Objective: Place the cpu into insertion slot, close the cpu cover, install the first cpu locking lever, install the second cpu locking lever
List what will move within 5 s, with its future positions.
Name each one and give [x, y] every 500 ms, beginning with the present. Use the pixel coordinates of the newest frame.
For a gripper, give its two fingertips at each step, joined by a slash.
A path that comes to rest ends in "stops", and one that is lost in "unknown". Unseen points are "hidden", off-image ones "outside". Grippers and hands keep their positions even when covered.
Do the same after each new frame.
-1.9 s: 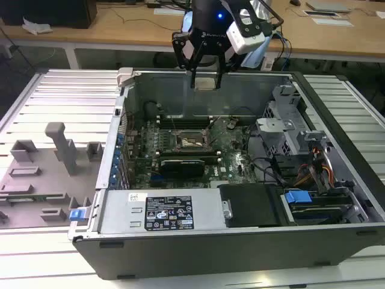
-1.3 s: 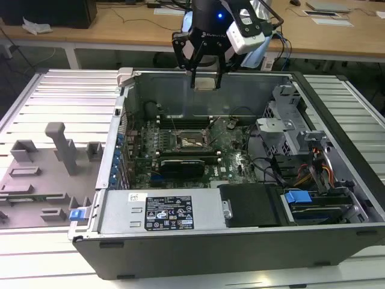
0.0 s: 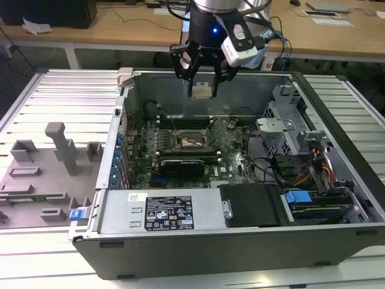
silver square CPU: [202, 92] [200, 97] [199, 100] [199, 101] [199, 102] [199, 103] [199, 104] [199, 105] stops
gripper: [212, 95]/[191, 94] [209, 100]/[189, 99] [209, 102]/[189, 101] [210, 104]/[190, 101] [210, 106]/[190, 102] [210, 108]/[191, 102] [210, 109]/[192, 102] [210, 110]/[193, 102] [210, 111]/[194, 102] stops

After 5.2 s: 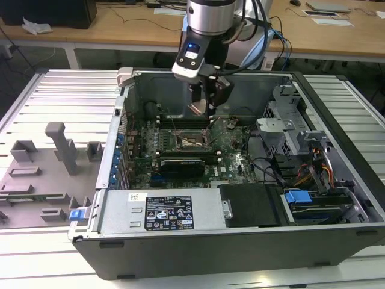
silver square CPU: [200, 108] [200, 108] [200, 109] [201, 110] [201, 111] [200, 113] [198, 117] [196, 122] [195, 124] [195, 126] [194, 129]
gripper: [209, 114]/[197, 103] [208, 116]/[198, 104] [208, 117]/[199, 105] [207, 118]/[201, 106] [206, 120]/[202, 107] [205, 121]/[201, 108] [201, 125]/[198, 112] [199, 129]/[196, 116] [199, 132]/[196, 119] [198, 135]/[195, 122] [197, 138]/[194, 125]

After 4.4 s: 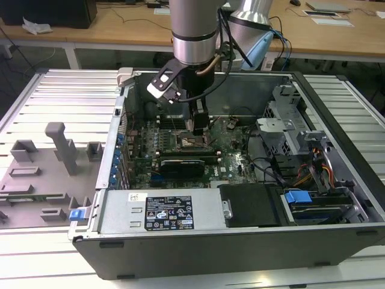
silver square CPU: [195, 126] [194, 128] [194, 131] [193, 133] [192, 135] [192, 135] [192, 135] [192, 136] stops
gripper: [198, 134]/[195, 121] [197, 137]/[194, 124] [196, 139]/[193, 126] [195, 142]/[193, 129] [195, 142]/[193, 129] [194, 141]/[193, 129] [194, 142]/[193, 129] [194, 143]/[192, 131] [193, 145]/[192, 133] stops

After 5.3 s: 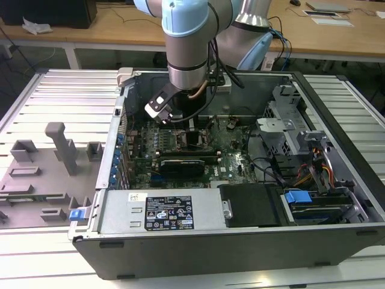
gripper: [192, 147]/[191, 135] [192, 147]/[191, 135] [192, 147]/[191, 135] [192, 148]/[191, 133] [192, 148]/[191, 133] [192, 147]/[191, 132] [192, 146]/[191, 131] [193, 144]/[191, 130] [193, 144]/[191, 130] [192, 141]/[192, 135] [192, 138]/[192, 138]

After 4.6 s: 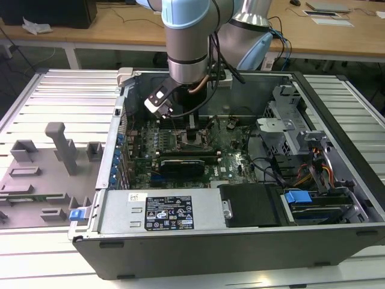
gripper: [192, 140]/[192, 136] [192, 138]/[192, 138] [191, 138]/[190, 138] [194, 138]/[194, 138] [194, 135]/[194, 135] [195, 130]/[195, 130] [195, 125]/[195, 125] [196, 121]/[196, 121] stops

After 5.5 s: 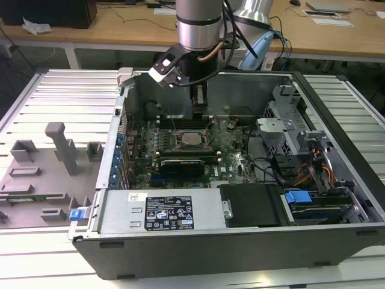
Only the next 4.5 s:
gripper: [196, 119]/[196, 118] [206, 119]/[206, 118] [217, 119]/[217, 118] [226, 119]/[226, 118] [229, 121]/[229, 121] [228, 122]/[228, 122] [228, 121]/[228, 121] [227, 123]/[227, 123] [224, 123]/[224, 123] [219, 123]/[219, 123]

